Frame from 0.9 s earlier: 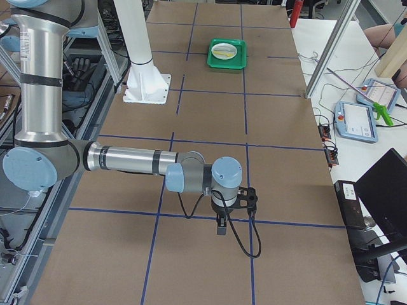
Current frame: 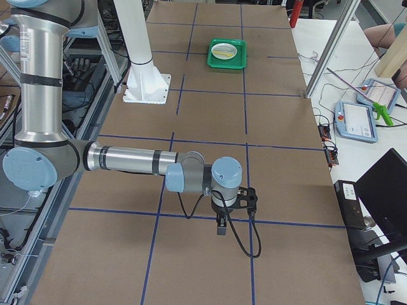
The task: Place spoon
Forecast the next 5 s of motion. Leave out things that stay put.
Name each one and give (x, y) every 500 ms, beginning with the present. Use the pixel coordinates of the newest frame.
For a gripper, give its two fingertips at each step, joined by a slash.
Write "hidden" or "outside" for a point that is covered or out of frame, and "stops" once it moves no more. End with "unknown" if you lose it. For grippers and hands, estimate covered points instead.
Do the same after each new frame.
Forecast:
right gripper: outside (236, 27)/(237, 26) (233, 35)/(234, 33) (228, 47)/(229, 45) (225, 52)/(226, 50) (223, 56)/(223, 53) (223, 55)/(224, 54) (224, 56)/(224, 55) (224, 58)/(225, 57) (226, 59)/(226, 58) (231, 54)/(231, 52)

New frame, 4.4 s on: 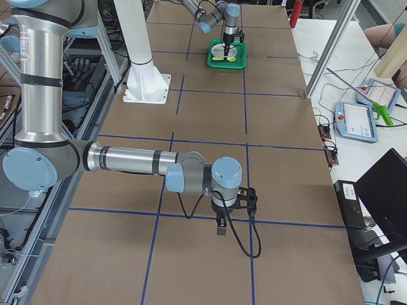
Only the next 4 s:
right gripper: (225, 60)/(225, 58) (230, 55)/(230, 53) (235, 49)/(235, 48) (240, 45)/(240, 43) outside outside outside outside outside

